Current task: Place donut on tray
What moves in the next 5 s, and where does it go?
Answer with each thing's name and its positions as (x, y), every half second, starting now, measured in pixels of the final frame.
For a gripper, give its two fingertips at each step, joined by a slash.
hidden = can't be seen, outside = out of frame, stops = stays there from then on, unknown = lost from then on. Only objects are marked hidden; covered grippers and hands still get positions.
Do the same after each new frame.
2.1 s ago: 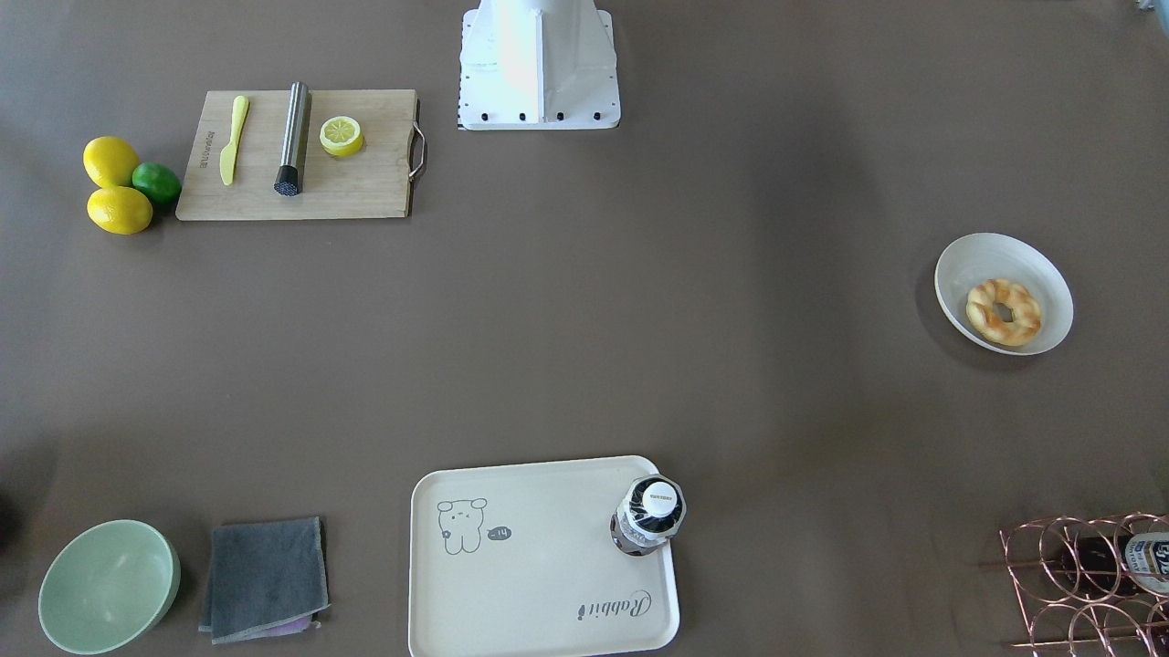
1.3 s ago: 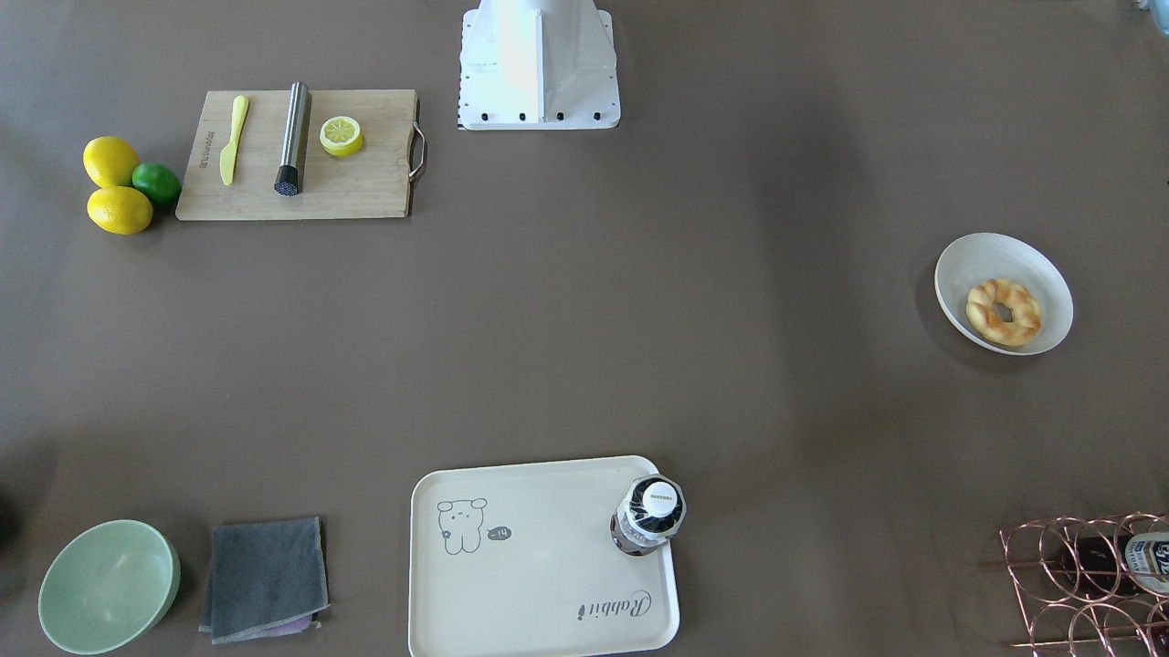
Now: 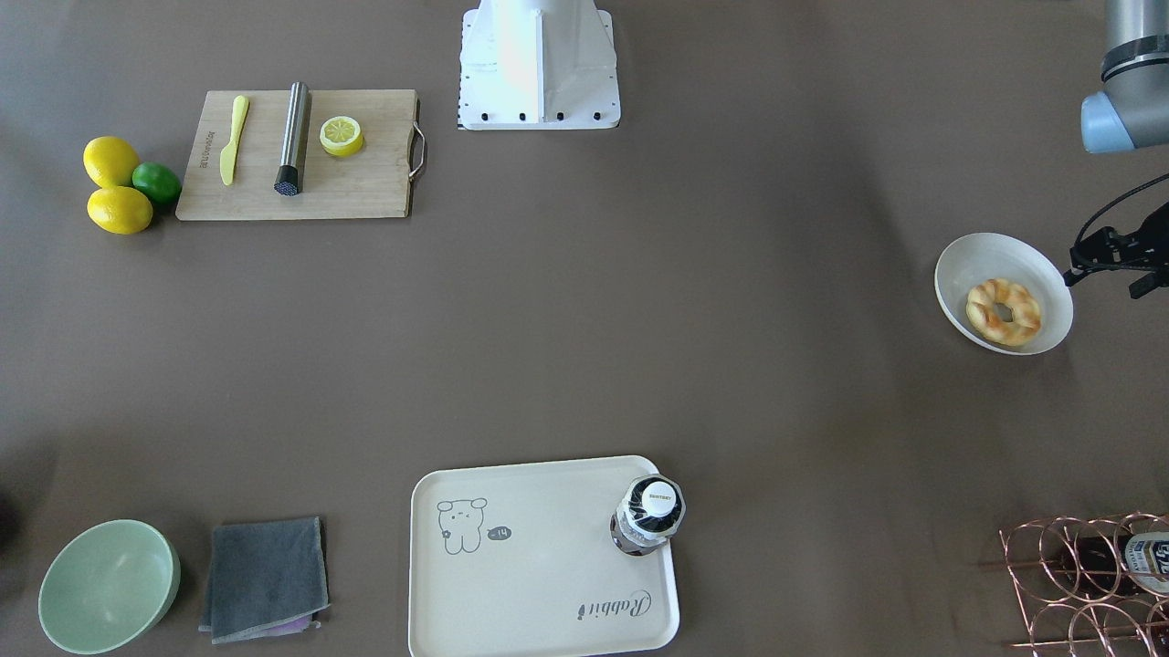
white plate: (1003, 294) (1003, 294) (1003, 294) (1000, 295) (997, 297) (906, 282) (799, 269) (682, 258) (587, 238) (504, 220) (490, 218)
golden twisted donut: (1003, 312) (1003, 312) (1003, 312) (1000, 314) (997, 316) (909, 302) (808, 291) (695, 280) (602, 259) (520, 240) (507, 236)
robot's left gripper: (1131, 293)/(1069, 281) (1105, 308)/(1048, 296) (1093, 308)/(1050, 299) (1075, 306)/(1060, 303) (1062, 306)/(1061, 306) (1004, 293)/(1003, 293) (873, 265)/(872, 265) (750, 253)/(748, 253) (635, 218)/(633, 218) (584, 204)/(582, 204) (567, 199)/(565, 199)
robot's right gripper: outside outside outside outside outside outside outside (132, 292)/(65, 301) (288, 281)/(226, 287) (386, 238)/(324, 244) (423, 214)/(359, 219)

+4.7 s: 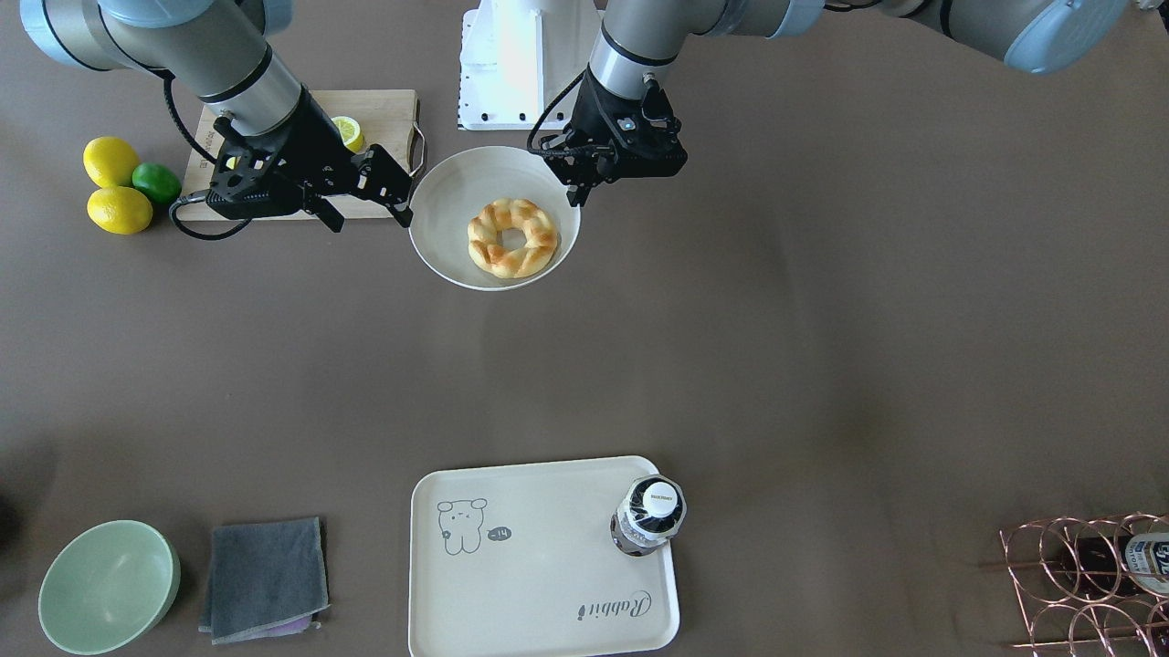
white plate: (495, 219) (487, 217) (480, 215) (475, 226) (475, 267) (475, 307) (481, 403) (490, 500) (500, 528) (509, 557) (511, 562)
golden twisted donut: (511, 237) (505, 235) (498, 233) (495, 246) (501, 290) (507, 335) (511, 436) (516, 538) (524, 569) (532, 599) (535, 603)
robot's left gripper: (575, 202)/(574, 202) (561, 196)/(559, 196) (556, 194)/(555, 194) (557, 193)/(555, 194) (582, 194)/(541, 196) (619, 195)/(556, 200) (632, 194)/(568, 200) (641, 201)/(578, 208) stops
robot's right gripper: (407, 222)/(344, 228) (426, 213)/(364, 218) (423, 213)/(386, 216) (406, 216)/(400, 217) (403, 224)/(400, 225) (402, 263)/(399, 263) (426, 383)/(424, 382) (431, 458)/(428, 456) (439, 493)/(436, 490) (450, 509)/(447, 506) (469, 519)/(441, 499)

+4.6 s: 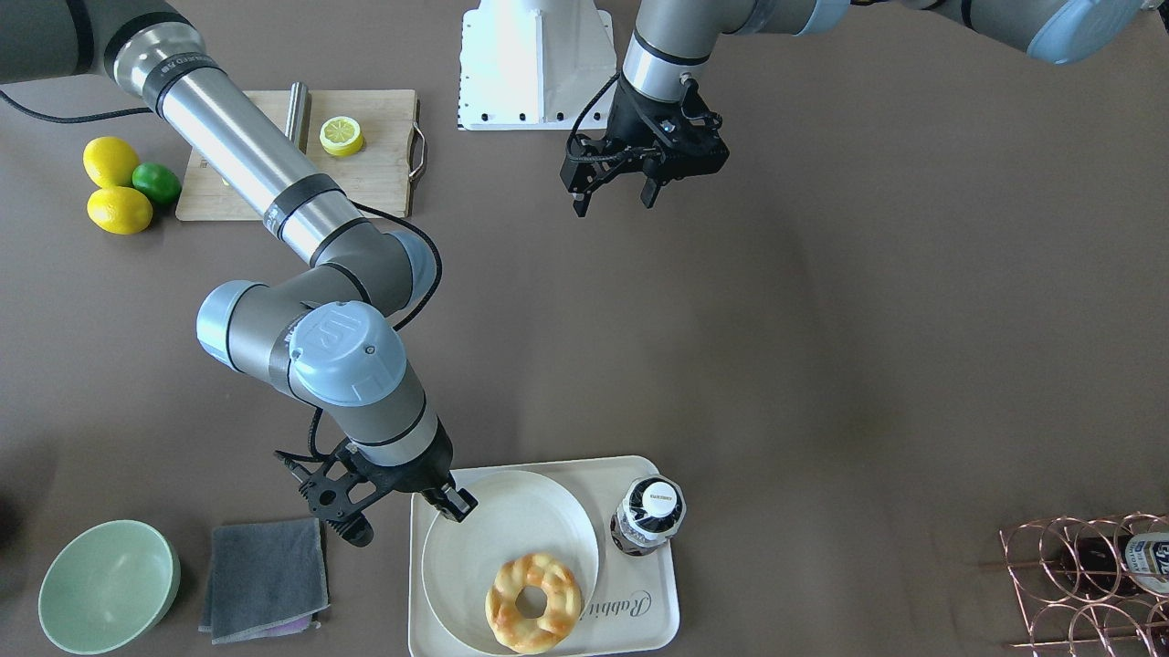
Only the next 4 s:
robot's left gripper: (643, 205)/(581, 212) (645, 205)/(583, 213) (691, 220)/(627, 228) (818, 238)/(745, 236) (977, 267)/(902, 251) (1153, 285)/(1075, 258) outside/(1165, 248) outside outside
robot's right gripper: (451, 510)/(447, 507) (472, 519)/(438, 495) (413, 472)/(352, 450) (183, 388)/(117, 386) outside outside outside stops

